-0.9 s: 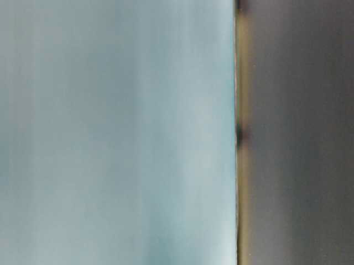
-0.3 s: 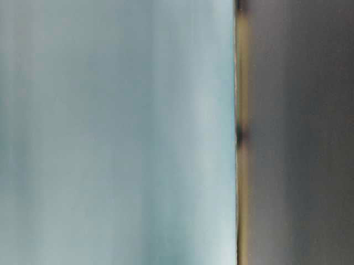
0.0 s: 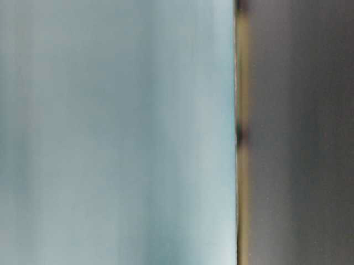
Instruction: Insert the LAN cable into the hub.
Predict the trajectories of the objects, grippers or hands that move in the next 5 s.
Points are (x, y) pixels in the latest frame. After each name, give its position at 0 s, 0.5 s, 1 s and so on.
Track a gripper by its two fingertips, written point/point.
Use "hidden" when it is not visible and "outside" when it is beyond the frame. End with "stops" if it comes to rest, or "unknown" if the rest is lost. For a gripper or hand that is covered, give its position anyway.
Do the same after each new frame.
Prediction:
grey USB hub: hidden hidden hidden hidden hidden hidden hidden (303, 247) (299, 243) (294, 236) (288, 224)
left gripper: outside outside outside (346, 227)/(353, 248) (353, 233)/(353, 251) (353, 245)/(353, 261) (328, 250)/(335, 262) (302, 255)/(316, 264) (289, 254)/(307, 263) (283, 249)/(304, 259) (277, 238)/(299, 249)
right gripper: outside outside outside outside outside outside outside (353, 84)/(353, 80) (352, 89)/(353, 84) (349, 97)/(353, 92) (339, 112)/(351, 105)

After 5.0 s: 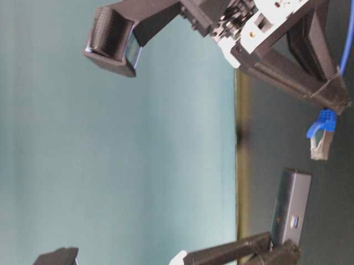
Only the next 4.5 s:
blue LAN cable: (332, 101) (331, 102) (332, 106) (337, 116) (341, 125) (343, 126) (346, 124) (345, 129) hidden hidden
grey USB hub: (288, 224) (296, 224) (305, 220) (314, 212) (323, 209) (325, 206) (324, 198) (328, 205) hidden hidden
left gripper: (277, 237)/(299, 249) (285, 236)/(308, 247) (293, 232)/(317, 243) (302, 222)/(327, 234) (311, 217)/(336, 230) (313, 210)/(339, 223) (312, 200)/(337, 212) (318, 208)/(342, 219) (322, 211)/(349, 226) (325, 211)/(353, 229)
right gripper: (339, 112)/(351, 105) (335, 120)/(347, 112) (337, 123)/(346, 115) (346, 119)/(351, 111) (353, 118)/(353, 111) (353, 117)/(353, 111) (350, 113)/(353, 108) (342, 120)/(353, 114) (305, 95)/(324, 86) (272, 68)/(295, 55)

